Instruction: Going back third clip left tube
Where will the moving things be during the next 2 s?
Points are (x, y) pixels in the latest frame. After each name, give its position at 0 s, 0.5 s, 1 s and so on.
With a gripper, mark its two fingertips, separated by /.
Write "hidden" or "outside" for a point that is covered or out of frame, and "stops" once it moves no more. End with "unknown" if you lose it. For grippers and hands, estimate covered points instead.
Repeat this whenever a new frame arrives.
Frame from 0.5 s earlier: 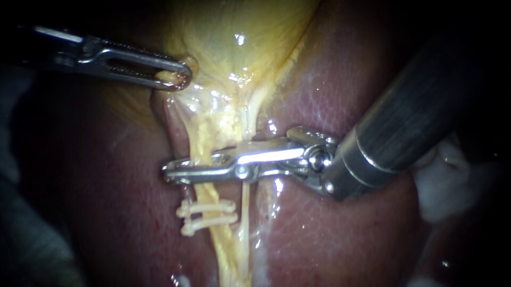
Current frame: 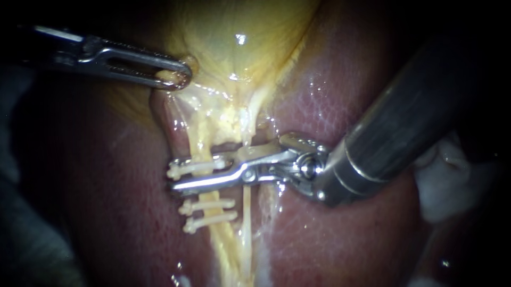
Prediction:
left gripper: (190, 69)/(188, 82) (189, 69)/(188, 81) (188, 66)/(186, 79) (188, 66)/(186, 79) (211, 75)/(209, 89)
right gripper: (175, 164)/(172, 188) (217, 159)/(208, 193) (264, 162)/(264, 211) (302, 139)/(302, 190) (304, 139)/(304, 190)

